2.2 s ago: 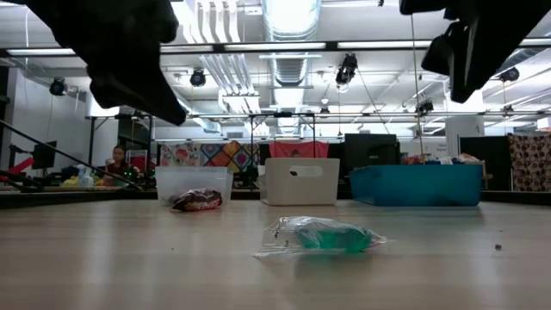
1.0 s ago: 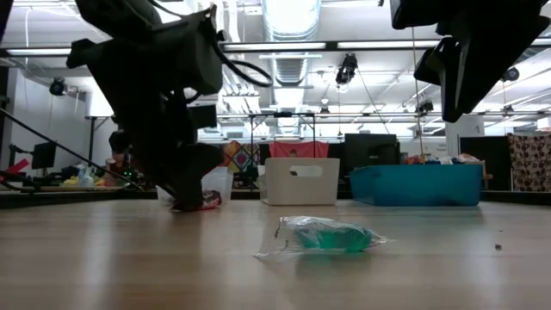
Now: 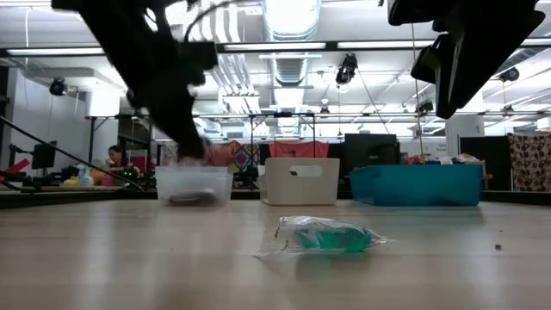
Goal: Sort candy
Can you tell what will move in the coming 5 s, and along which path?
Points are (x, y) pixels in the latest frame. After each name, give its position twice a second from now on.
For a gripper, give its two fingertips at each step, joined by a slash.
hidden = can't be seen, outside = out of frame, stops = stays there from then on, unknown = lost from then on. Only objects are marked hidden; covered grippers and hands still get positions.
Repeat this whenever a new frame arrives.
red-brown wrapped candy bar: (201, 153) (205, 129) (201, 154) (199, 170) (198, 181) (197, 192) stops
robot's left gripper: (197, 156)/(199, 157) (182, 126)/(183, 127) (188, 150)/(186, 151) (182, 175)/(181, 175) (186, 174)/(182, 178) (175, 156)/(173, 159) (173, 130)/(177, 128) (67, 95)/(45, 83) outside outside outside
robot's right gripper: (455, 108)/(446, 116) (448, 107)/(439, 115) (442, 107)/(434, 115) (442, 107)/(433, 115) (439, 108)/(431, 115) (437, 108)/(429, 115) (421, 110)/(414, 114) (403, 107)/(399, 110) (372, 68)/(369, 76) (371, 63)/(368, 71) (371, 62)/(367, 71)

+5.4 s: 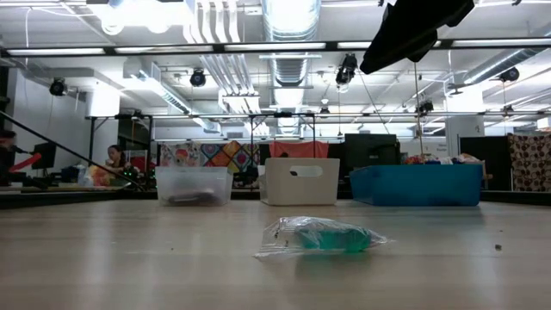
light green wrapped candy: hidden (29, 80) (141, 75) (234, 95) (262, 132) (271, 140) hidden hidden hidden hidden hidden
robot's left gripper: outside (13, 93)/(13, 93) (154, 59)/(154, 59) (246, 84)/(246, 84) (270, 124)/(270, 124) (277, 133)/(277, 133) (279, 126)/(282, 125) (280, 126)/(286, 123) (277, 105)/(283, 97) (236, 78)/(235, 59) (75, 127)/(64, 105)
robot's right gripper: (369, 64)/(366, 72) (377, 82)/(374, 88) (376, 82)/(373, 89) (381, 81)/(378, 88) (381, 81)/(378, 88) (380, 83)/(377, 90) (379, 83)/(376, 90) (379, 83)/(376, 90) (379, 83)/(376, 90) (376, 79)/(373, 86) (375, 78)/(372, 85)

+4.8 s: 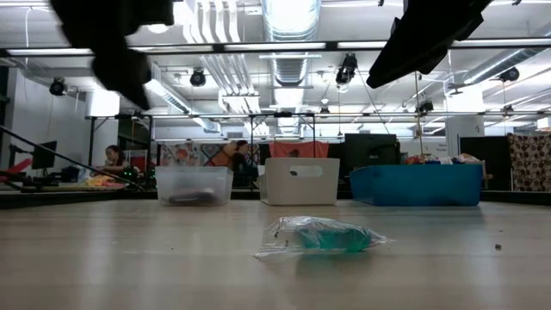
light green wrapped candy: hidden hidden hidden hidden hidden (176, 53) (226, 85) hidden hidden hidden hidden
robot's left gripper: (153, 106)/(143, 84) outside outside outside outside (93, 95)/(93, 95) (228, 87)/(228, 87) (283, 121)/(283, 121) (287, 152)/(287, 152) (286, 151)/(289, 152) (286, 112)/(290, 111)
robot's right gripper: (375, 78)/(373, 86) (374, 77)/(372, 85) (374, 78)/(372, 85) (375, 79)/(372, 86) (375, 79)/(372, 86) (397, 84)/(391, 92) (429, 43)/(416, 58) (422, 10)/(410, 29) (418, 11)/(407, 31) stops

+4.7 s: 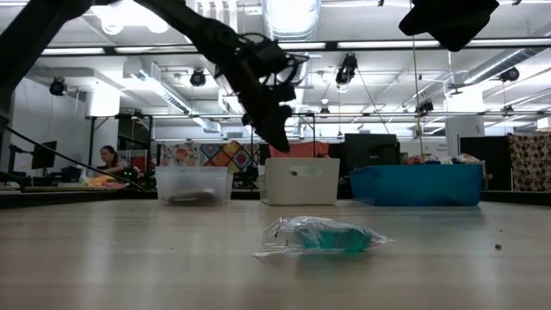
teal wrapped candy: (321, 237) (321, 237) (321, 237) (321, 237) (321, 237) (321, 237) (321, 237) (308, 237) (305, 213) (302, 190) hidden
robot's left gripper: (283, 150)/(287, 151) (281, 79)/(284, 76) (232, 29)/(231, 16) (208, 9)/outside (211, 5)/outside (211, 3)/outside (211, 4)/outside (212, 9)/outside outside (171, 19)/(165, 8) (171, 24)/(165, 13)
robot's right gripper: (418, 11)/(408, 31) (414, 12)/(405, 32) (390, 28)/(385, 44) (346, 39)/(341, 53) (359, 146)/(346, 152) (339, 179)/(333, 177) (350, 208)/(333, 202) (336, 251)/(319, 245) (271, 84)/(270, 84) (274, 90)/(274, 90) (298, 150)/(303, 149)

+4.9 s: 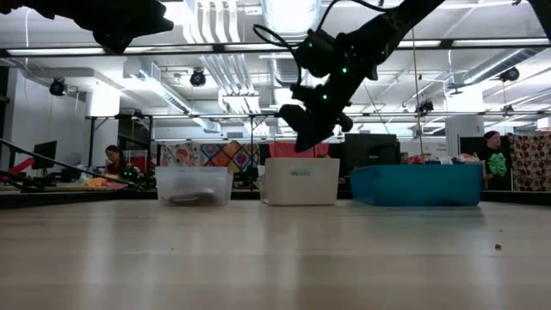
robot's left gripper: (171, 23)/(165, 12) (155, 47)/(147, 39) (133, 39)/(131, 38) (120, 21)/(120, 21) (129, 31)/(129, 31) (134, 68)/(134, 68) (145, 95)/(145, 95) (146, 116)/(146, 116) (146, 124)/(146, 124) stops
robot's right gripper: (299, 148)/(301, 148) (290, 115)/(296, 118) (352, 78)/(352, 83) (390, 68)/(388, 71) (397, 62)/(394, 66) (413, 69)/(409, 72) (420, 84)/(416, 86) (420, 87)/(415, 90) (441, 60)/(434, 64) (464, 49)/(455, 52) (442, 85)/(436, 88)

